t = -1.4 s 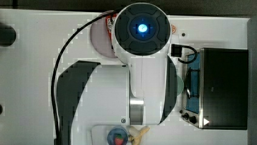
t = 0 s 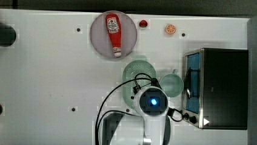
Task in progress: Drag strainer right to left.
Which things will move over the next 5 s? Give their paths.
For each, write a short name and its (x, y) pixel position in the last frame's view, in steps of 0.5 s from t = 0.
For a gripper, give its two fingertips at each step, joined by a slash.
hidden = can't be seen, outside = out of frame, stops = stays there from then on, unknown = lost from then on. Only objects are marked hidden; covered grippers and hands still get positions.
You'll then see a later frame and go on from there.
green oval strainer: (139, 85) (139, 85) (139, 85) (139, 85) (139, 85) (120, 87) (106, 90) (97, 89) (86, 87) (69, 87) (59, 88)
gripper: (146, 113)/(138, 94) (142, 97)/(137, 79) (133, 95)/(131, 79) (133, 95)/(131, 79) (126, 94)/(125, 78) (108, 96)/(107, 80) (93, 101)/(92, 84) (88, 100)/(86, 84) (78, 94)/(78, 78) (58, 94)/(58, 78) (49, 96)/(49, 80)

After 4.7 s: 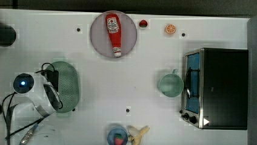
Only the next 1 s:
gripper: (51, 95)/(52, 79) (49, 96)/(49, 80) (55, 106)/(56, 89)

